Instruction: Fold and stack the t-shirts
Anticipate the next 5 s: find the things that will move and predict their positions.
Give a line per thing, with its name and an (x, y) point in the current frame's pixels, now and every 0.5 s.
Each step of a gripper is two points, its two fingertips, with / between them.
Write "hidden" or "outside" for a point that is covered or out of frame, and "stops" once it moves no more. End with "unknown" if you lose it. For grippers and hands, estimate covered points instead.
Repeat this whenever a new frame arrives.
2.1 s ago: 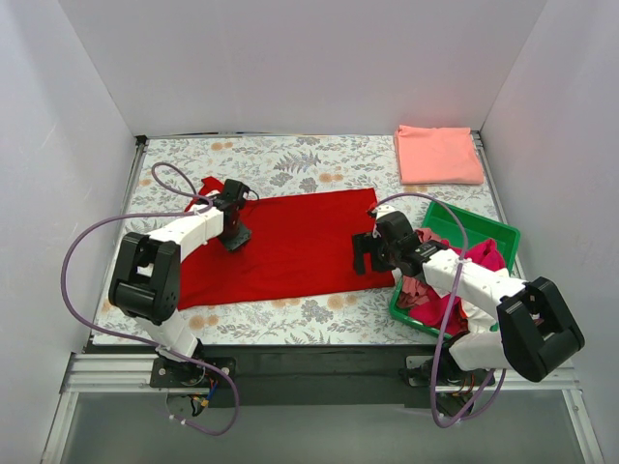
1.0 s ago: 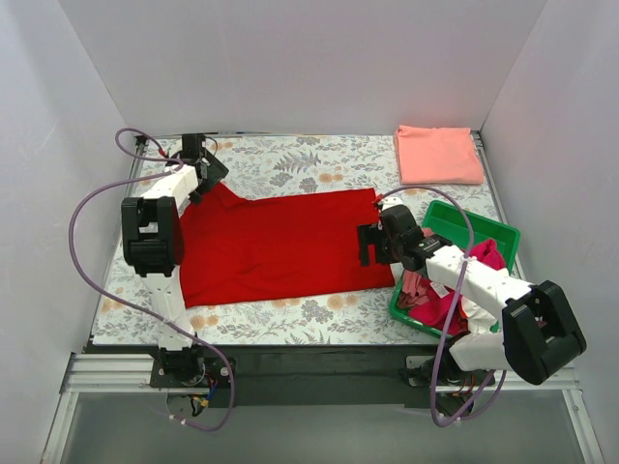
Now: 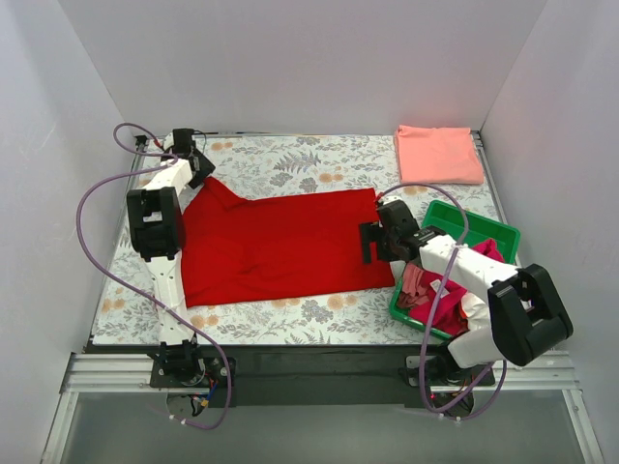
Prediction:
red t-shirt: (280, 246) (280, 246) (280, 246) (280, 246) (278, 247) (277, 248) (277, 251) (277, 257) (277, 260) stops
robot's left gripper: (201, 182)/(210, 173) (207, 180)/(208, 179) (202, 186)/(203, 184) (200, 191)/(201, 190) (199, 194)/(201, 192) (200, 200)/(202, 198) (198, 212)/(199, 210) (194, 228)/(195, 227) (190, 240)/(191, 238) (191, 256)/(192, 254) (185, 218)/(186, 216)
robot's right gripper: (365, 256)/(396, 252) (364, 241)/(394, 239) (360, 195)/(388, 196) (359, 184)/(382, 185) (363, 186)/(378, 187) (370, 189)/(371, 189) (372, 192)/(372, 192) (377, 193)/(377, 193) (381, 203)/(381, 203) (385, 213)/(385, 213) (387, 214)/(387, 214)

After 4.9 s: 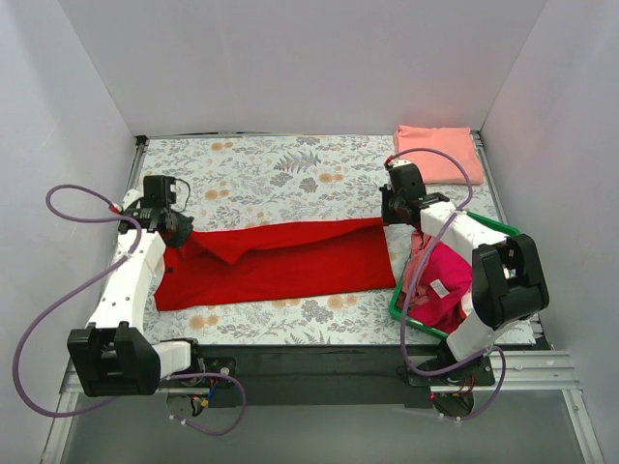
robot's left gripper: (186, 236)/(187, 235) (186, 214)/(187, 213) (184, 237)/(185, 236) (190, 268)/(191, 266) (193, 261)/(194, 260) (201, 259)/(202, 257) (195, 258)/(195, 256) (193, 258)/(194, 256) (194, 256)/(195, 255) (193, 264)/(194, 262) (189, 297)/(201, 269)
robot's right gripper: (387, 216)/(387, 216) (386, 217)/(386, 217) (387, 225)/(387, 225) (380, 236)/(395, 234) (300, 268)/(311, 255) (231, 285)/(238, 273) (229, 277)/(235, 270) (231, 272)/(235, 268) (230, 270)/(230, 270) (239, 270)/(239, 270) (248, 280)/(254, 271)

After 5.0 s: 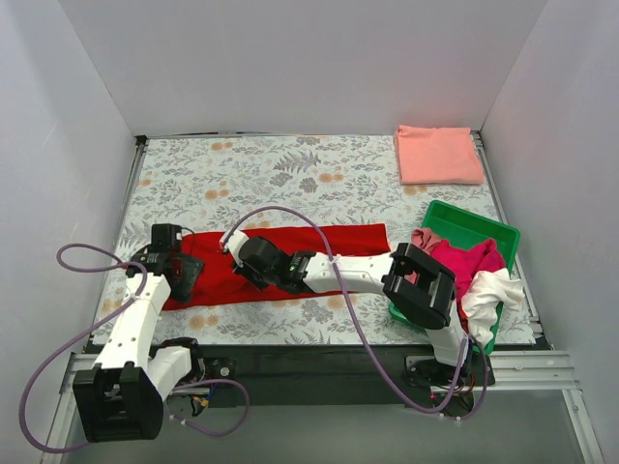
red t-shirt: (275, 266) (275, 266) (275, 263) (282, 238) (288, 227) (291, 226) (291, 226) (291, 226) (291, 226) (292, 227) (296, 236)
robot's left gripper: (191, 293)/(199, 273) (190, 285)/(203, 253) (212, 280)/(226, 251) (222, 211)/(236, 185) (281, 166)/(297, 145) (283, 165)/(300, 144) (246, 130)/(271, 108) (242, 270)/(266, 247) (240, 310)/(256, 292) (254, 308)/(256, 307) (263, 326)/(265, 324)
robot's right gripper: (248, 276)/(251, 271) (253, 284)/(273, 259) (327, 239)/(354, 229) (319, 259)/(344, 249) (290, 340)/(305, 316) (293, 331)/(311, 305) (311, 305)/(336, 289) (319, 313)/(343, 304) (319, 311)/(330, 307) (318, 313)/(318, 313) (327, 329)/(327, 329)

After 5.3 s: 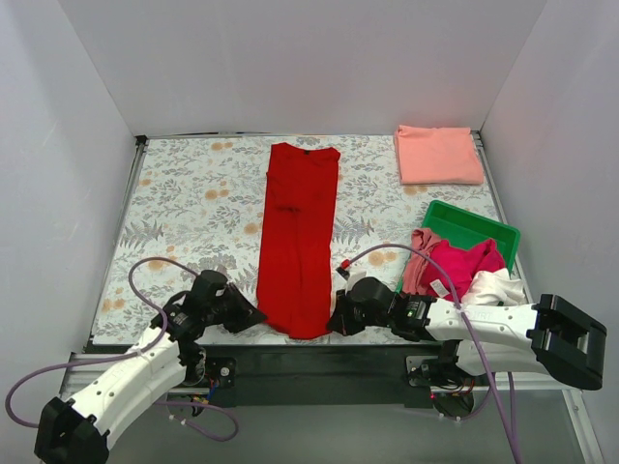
red t-shirt: (298, 241) (299, 223) (298, 214) (298, 208) (299, 206) (298, 205) (298, 205) (298, 205) (298, 205) (300, 212) (303, 235)
robot's left gripper: (265, 318)/(266, 317) (274, 282)/(275, 280) (272, 232)/(274, 230) (273, 213)/(275, 211) (274, 209)/(275, 208) (260, 211)/(280, 194) (250, 225)/(272, 205) (249, 264)/(266, 248) (255, 259)/(262, 252) (258, 259)/(259, 257) (264, 302)/(265, 301)
robot's right gripper: (327, 325)/(327, 325) (322, 282)/(322, 282) (324, 239)/(324, 239) (324, 218)/(324, 218) (323, 211)/(323, 211) (315, 210)/(331, 210) (314, 222)/(339, 220) (320, 258)/(343, 258) (321, 261)/(334, 261) (323, 264)/(323, 264) (336, 305)/(336, 305)

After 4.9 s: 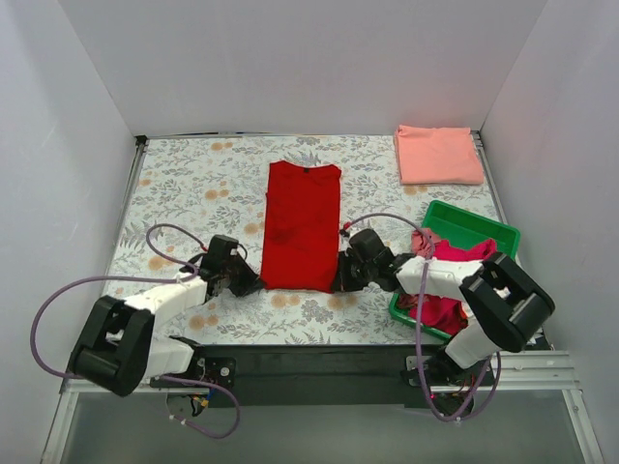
red t-shirt: (302, 227) (308, 256) (308, 241) (309, 229) (308, 222) (309, 220) (309, 219) (309, 218) (309, 218) (309, 217) (316, 210)
robot's left gripper: (264, 285)/(265, 284) (261, 308)/(263, 307) (260, 275)/(261, 274) (264, 236)/(265, 235) (264, 201)/(265, 199) (269, 189)/(271, 188) (275, 187)/(277, 186) (258, 192)/(281, 174) (239, 243)/(261, 220) (231, 268)/(252, 243) (225, 277)/(247, 252)
robot's right gripper: (331, 288)/(331, 288) (340, 323)/(340, 323) (341, 287)/(341, 287) (348, 244)/(348, 244) (350, 221)/(350, 221) (351, 210)/(351, 210) (350, 200)/(350, 200) (343, 195)/(367, 194) (336, 220)/(360, 217) (332, 220)/(348, 219) (337, 211)/(337, 211)

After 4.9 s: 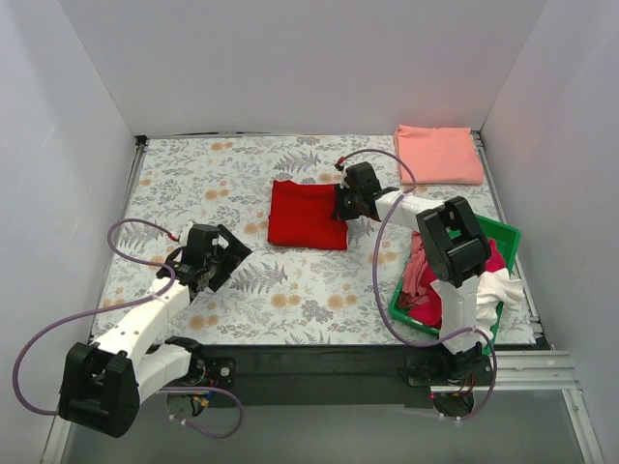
red t-shirt: (308, 216) (339, 195) (369, 175) (390, 159) (405, 146) (413, 141) (419, 139) (422, 145) (427, 147) (433, 150) (434, 151)
robot's left gripper: (228, 275)/(250, 250) (221, 276)/(243, 251) (214, 279)/(237, 254) (211, 279)/(234, 254) (211, 279)/(233, 254) (210, 279)/(233, 254) (210, 280)/(233, 254) (210, 281)/(233, 255) (210, 278)/(233, 253) (211, 271)/(234, 245) (212, 255)/(234, 228)
robot's right gripper: (334, 216)/(334, 216) (358, 192)/(358, 192) (397, 148)/(397, 148) (416, 132)/(416, 132) (419, 123)/(419, 123) (424, 117)/(424, 117) (432, 114)/(432, 114) (439, 124)/(439, 124) (450, 132)/(450, 132) (453, 144)/(469, 138) (449, 139)/(481, 136)

